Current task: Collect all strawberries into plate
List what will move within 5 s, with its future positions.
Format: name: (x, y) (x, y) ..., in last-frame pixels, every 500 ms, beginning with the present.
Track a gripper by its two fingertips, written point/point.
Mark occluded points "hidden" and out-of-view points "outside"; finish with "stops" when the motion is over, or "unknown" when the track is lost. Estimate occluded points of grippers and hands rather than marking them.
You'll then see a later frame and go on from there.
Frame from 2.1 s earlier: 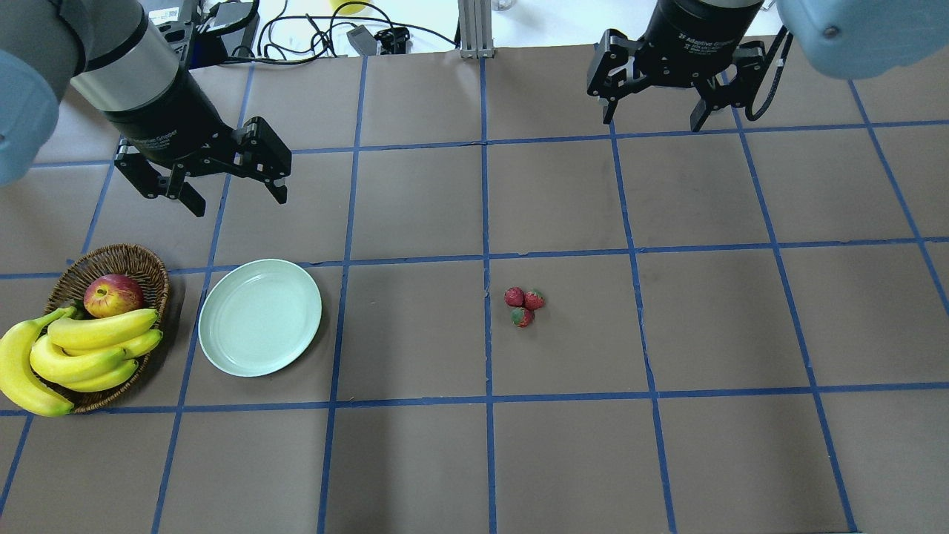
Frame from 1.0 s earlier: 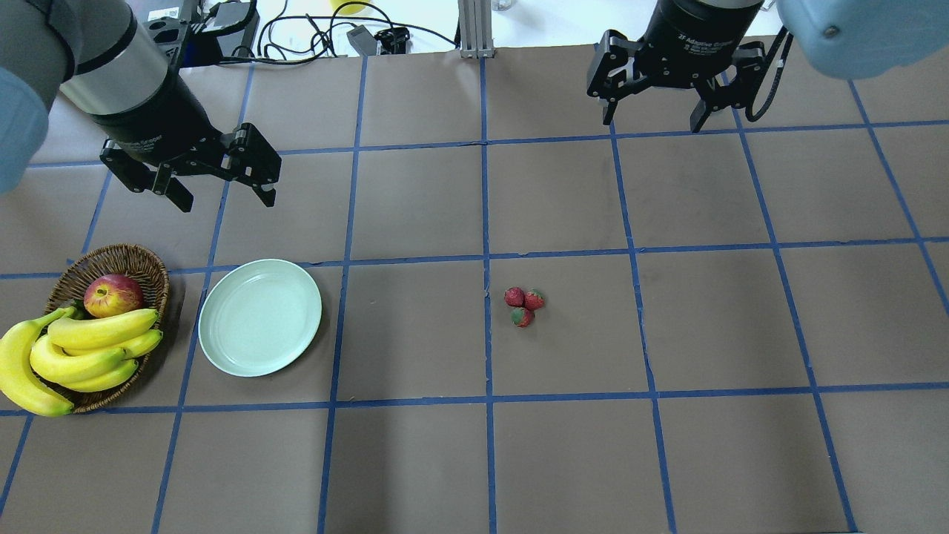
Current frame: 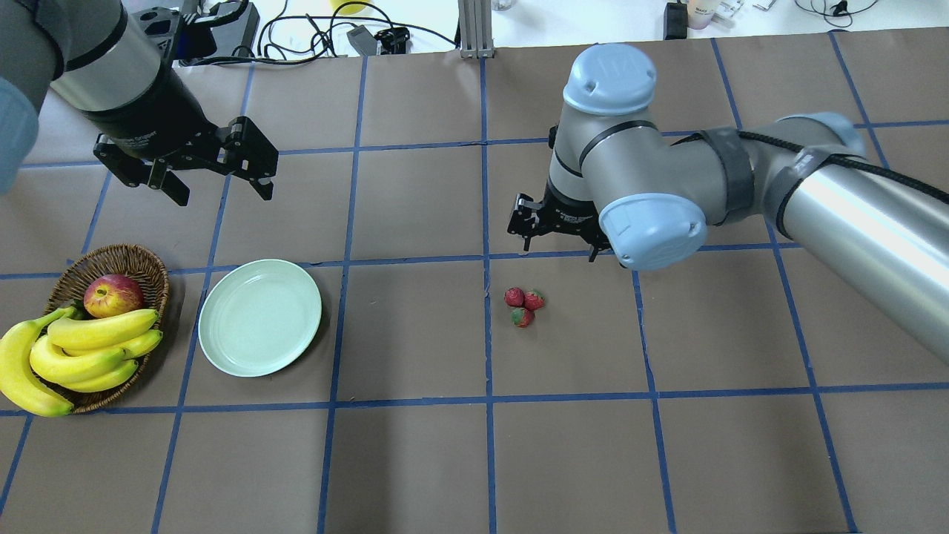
red strawberry: (515, 297) (515, 297) (515, 297) (515, 297) (515, 299) (502, 298) (453, 299) (431, 316) (409, 333) (388, 349) (380, 355)
robot's left gripper: (191, 200)/(268, 194) (194, 202)/(269, 196) (196, 200)/(270, 192) (201, 203)/(273, 196) (209, 216)/(279, 208) (213, 226)/(283, 219) (214, 222)/(283, 216) (211, 217)/(280, 212) (203, 210)/(274, 207) (208, 215)/(277, 211) (209, 217)/(279, 214)
robot's right gripper: (531, 245)/(590, 256) (491, 268)/(544, 263) (491, 280)/(537, 262) (490, 295)/(530, 278) (504, 299)/(521, 291) (499, 293)/(515, 287) (445, 291)/(462, 290) (427, 296)/(451, 297) (437, 286)/(491, 287) (490, 287)/(544, 298) (507, 308)/(552, 329)

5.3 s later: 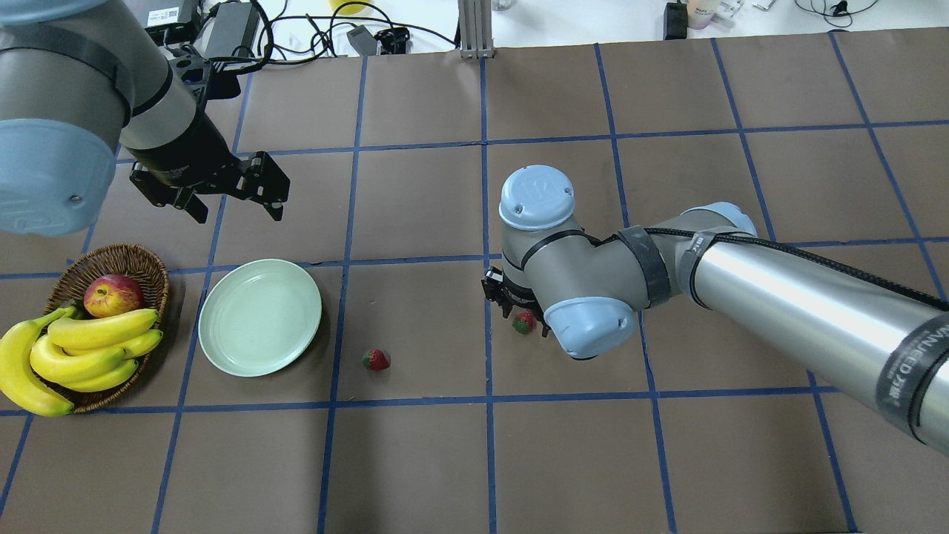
red strawberry: (525, 322) (497, 317) (469, 313) (440, 311) stops
red strawberry: hidden hidden hidden hidden hidden (534, 300) (534, 300) (537, 302) (523, 290) (459, 271) (405, 270)
robot's right gripper: (514, 316)/(545, 331) (519, 319)/(536, 328) (475, 306)/(492, 314) (431, 311)/(450, 318) (426, 290)/(473, 307) (491, 259)/(542, 278) (522, 282)/(567, 299) (530, 296)/(559, 307) (523, 285)/(540, 293) (450, 265)/(466, 275) (399, 267)/(414, 279)

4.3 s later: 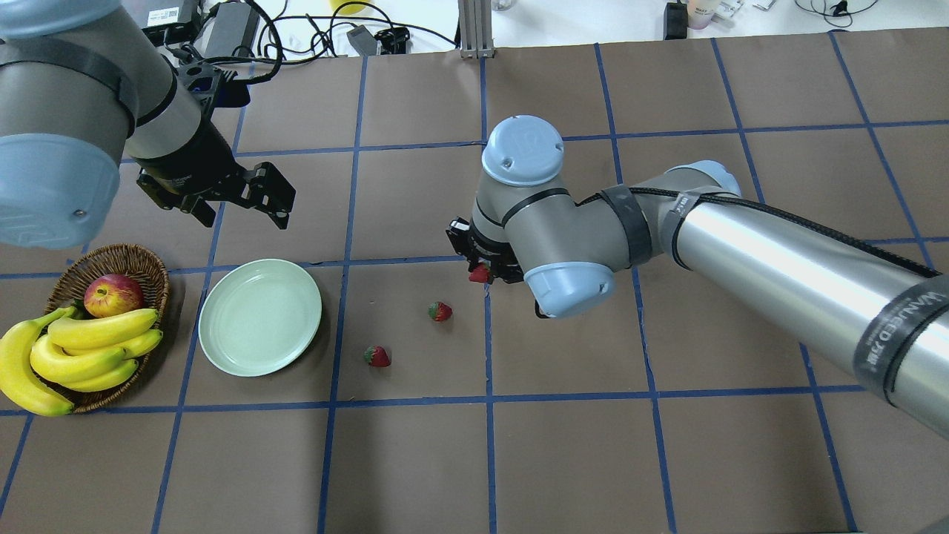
red strawberry: (440, 311) (440, 311) (440, 311) (440, 311) (440, 311) (440, 311) (440, 311) (440, 311) (440, 311) (439, 310) (406, 291)
red strawberry: (480, 273) (416, 266) (396, 285) (382, 308) (372, 322) stops
robot's left gripper: (215, 222)/(283, 223) (213, 218)/(281, 220) (214, 221)/(282, 222) (213, 220)/(281, 221) (215, 221)/(283, 223) (260, 239)/(324, 244) (361, 281)/(418, 289) (395, 293)/(446, 300) (405, 295)/(454, 302) (425, 307)/(454, 312) (410, 286)/(427, 288)
robot's right gripper: (477, 268)/(493, 278) (406, 261)/(420, 272) (398, 288)/(419, 303) (402, 273)/(448, 301) (508, 200)/(572, 214) (616, 138)/(691, 142) (626, 119)/(710, 122) (637, 123)/(720, 116) stops

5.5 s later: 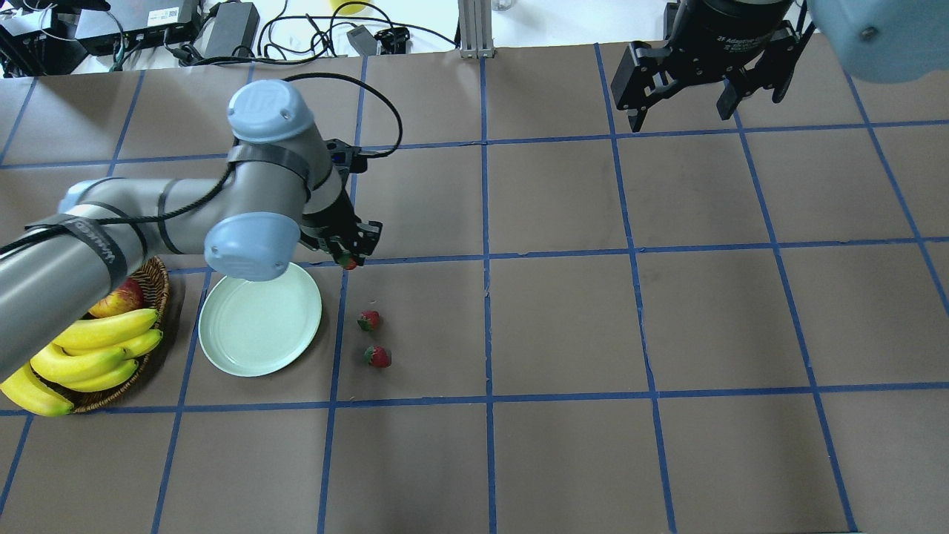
red strawberry: (348, 258) (304, 287) (260, 316) (225, 340) stops
red strawberry: (369, 320) (369, 320) (369, 320) (369, 320) (369, 320) (369, 320) (369, 320) (369, 318) (346, 293) hidden hidden
robot's left gripper: (318, 256)/(337, 258) (232, 280)/(250, 280) (210, 298)/(248, 299) (237, 287)/(289, 285) (298, 288)/(352, 284) (334, 307)/(387, 305) (343, 321)/(393, 319) (363, 327)/(385, 325) (345, 296)/(363, 294) (247, 281)/(266, 279) (224, 298)/(251, 295)

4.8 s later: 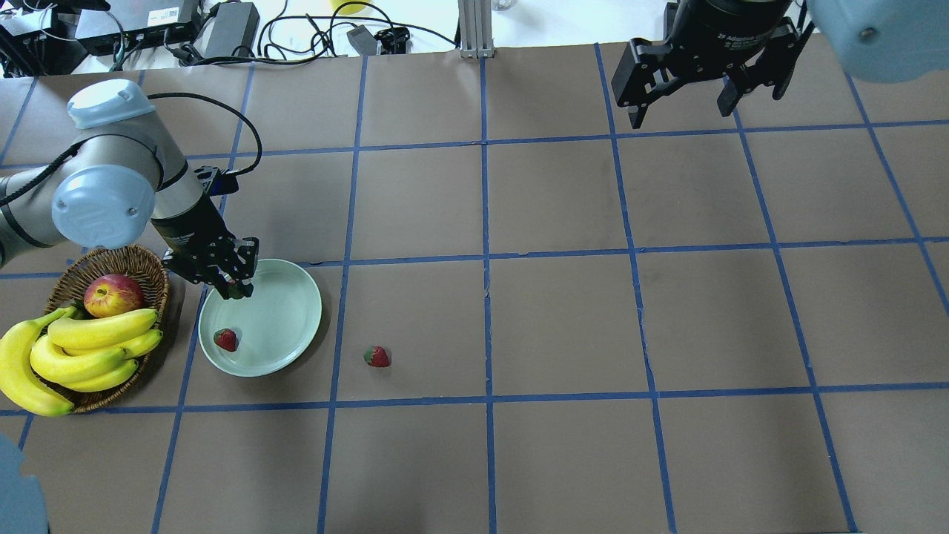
red strawberry: (378, 356) (378, 356) (378, 356) (378, 356) (378, 356) (380, 356) (343, 335) (287, 304) (244, 280) (265, 286) (286, 292)
robot's left gripper: (231, 294)/(249, 292) (215, 293)/(262, 286) (280, 291)/(333, 276) (341, 316)/(395, 305) (351, 343)/(402, 334) (367, 358)/(391, 354) (361, 328)/(381, 325) (274, 272)/(295, 269) (226, 284)/(248, 280) (191, 265)/(248, 255) (143, 202)/(211, 192)

